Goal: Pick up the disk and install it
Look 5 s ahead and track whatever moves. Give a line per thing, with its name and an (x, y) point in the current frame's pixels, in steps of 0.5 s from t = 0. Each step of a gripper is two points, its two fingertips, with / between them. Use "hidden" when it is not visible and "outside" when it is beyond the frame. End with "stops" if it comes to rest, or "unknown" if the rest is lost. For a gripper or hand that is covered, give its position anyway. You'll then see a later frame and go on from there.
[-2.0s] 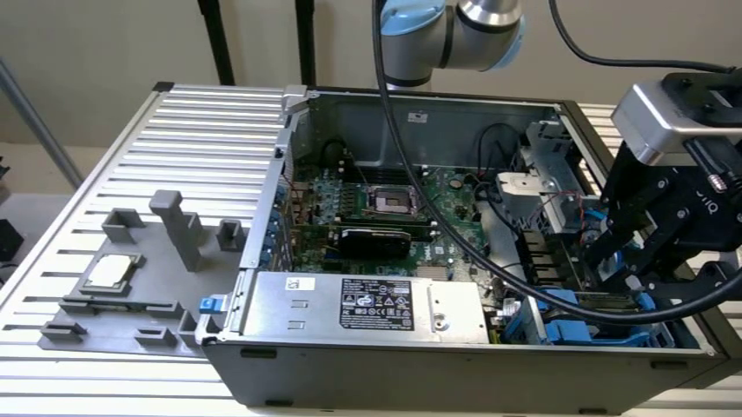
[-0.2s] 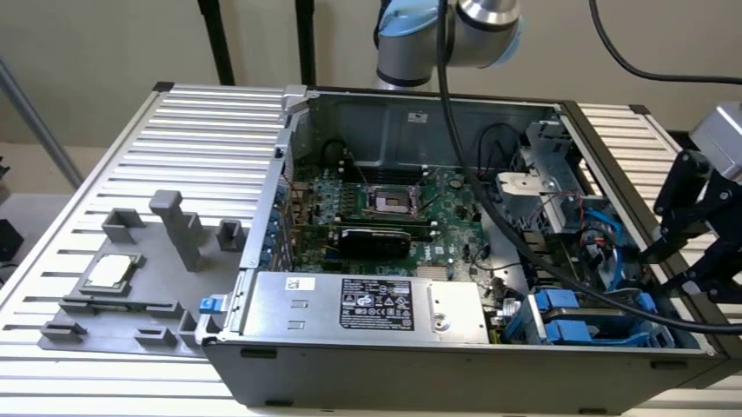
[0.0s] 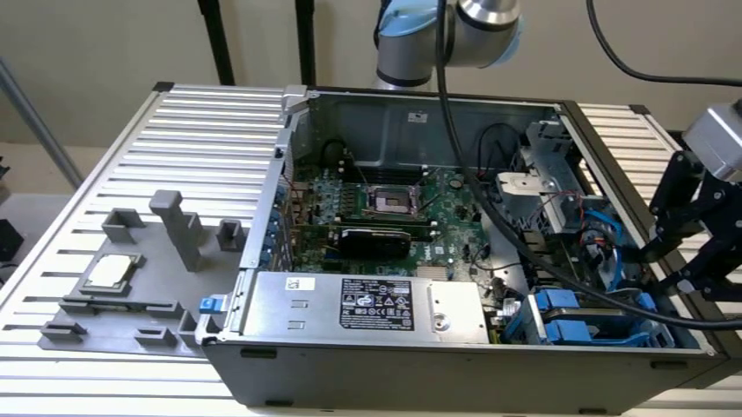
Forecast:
red and black power cable: (596, 247) (596, 247) (596, 247) (596, 247) (600, 248) (607, 250) (612, 255) (615, 257) stops
gripper: (649, 259)/(666, 289) (637, 258)/(654, 287) (624, 260)/(640, 289) (616, 257)/(633, 287) (607, 245)/(633, 291) (590, 243)/(618, 294) (591, 252)/(620, 306) (599, 258)/(629, 315) (617, 260)/(647, 317) (637, 260)/(669, 317) (641, 261)/(674, 318)

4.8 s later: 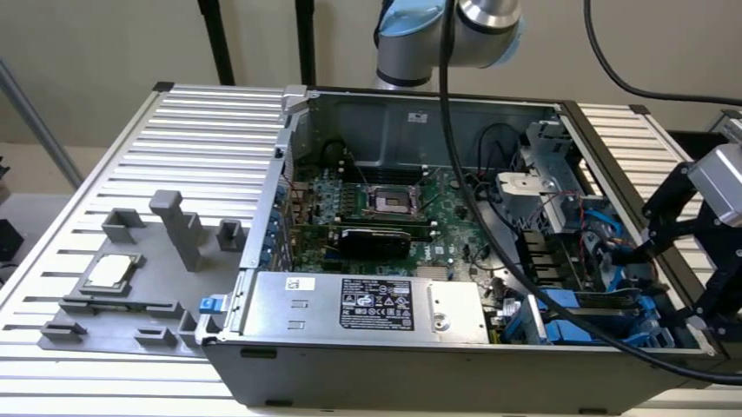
gripper: (641, 260)/(674, 318) (639, 262)/(673, 319) (639, 268)/(669, 317) (643, 275)/(666, 311) (646, 280)/(663, 306) (648, 279)/(665, 305) (649, 277)/(666, 303) (649, 278)/(665, 302) (651, 282)/(662, 299) (651, 283)/(661, 298) (647, 287)/(652, 294)

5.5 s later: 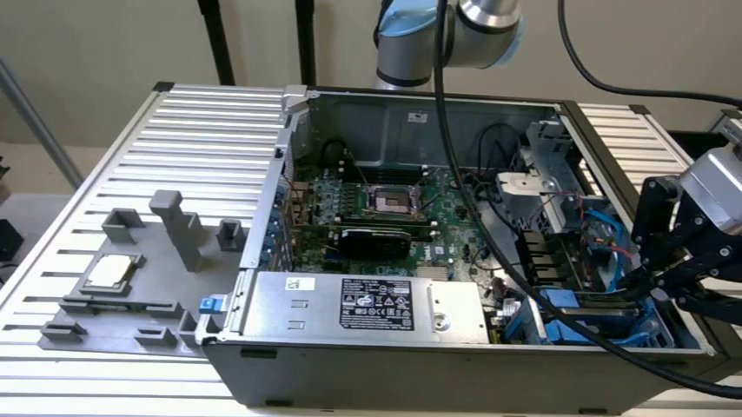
gripper: (632, 285)/(636, 292) (622, 283)/(626, 289) (619, 285)/(623, 292) stops

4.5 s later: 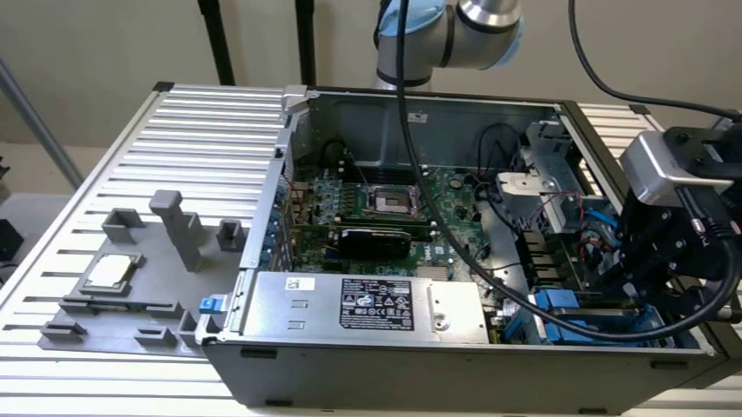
gripper: (614, 283)/(616, 290) (616, 284)/(618, 291) (615, 285)/(617, 291) (614, 285)/(616, 292) (614, 287)/(616, 293) (613, 289)/(616, 295) (613, 290)/(615, 296) (612, 289)/(615, 297) (617, 279)/(623, 294) (621, 271)/(627, 286) (623, 261)/(630, 276)

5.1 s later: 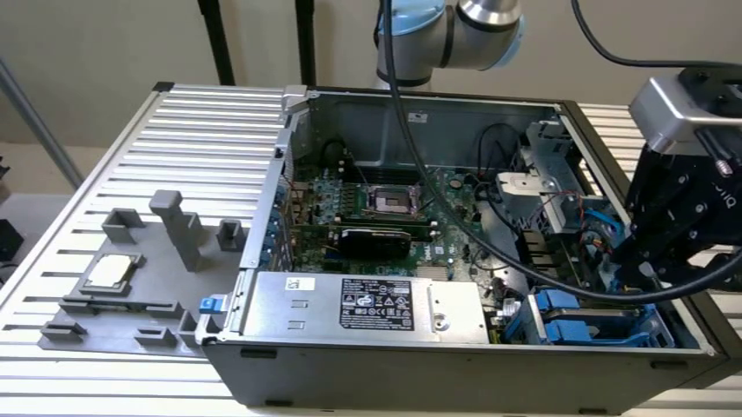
gripper: (625, 258)/(631, 273) (629, 243)/(636, 257) (621, 228)/(628, 242) (616, 221)/(628, 245) (614, 222)/(630, 253) (616, 225)/(633, 255) (616, 227)/(634, 256) (611, 231)/(629, 259) (611, 233)/(628, 261) (612, 235)/(630, 263) (615, 243)/(629, 263)

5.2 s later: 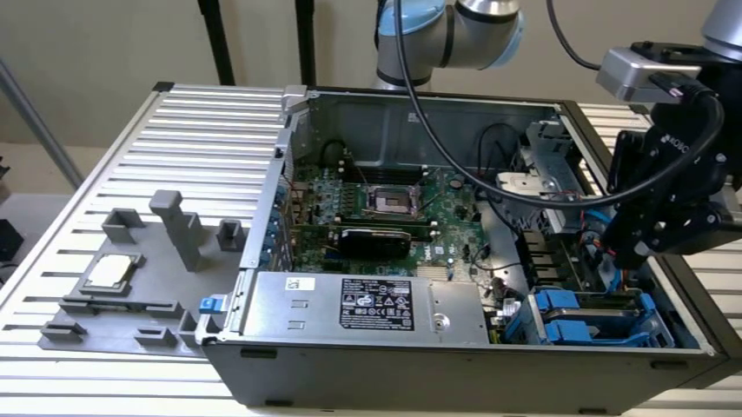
gripper: (615, 244)/(629, 264) (619, 251)/(628, 264) (620, 253)/(630, 266) (622, 258)/(626, 263) (621, 257)/(625, 262) (619, 252)/(622, 257) (608, 252)/(612, 257) (596, 257)/(600, 262) (598, 263)/(601, 268) (602, 272)/(606, 277) (604, 283)/(608, 288)

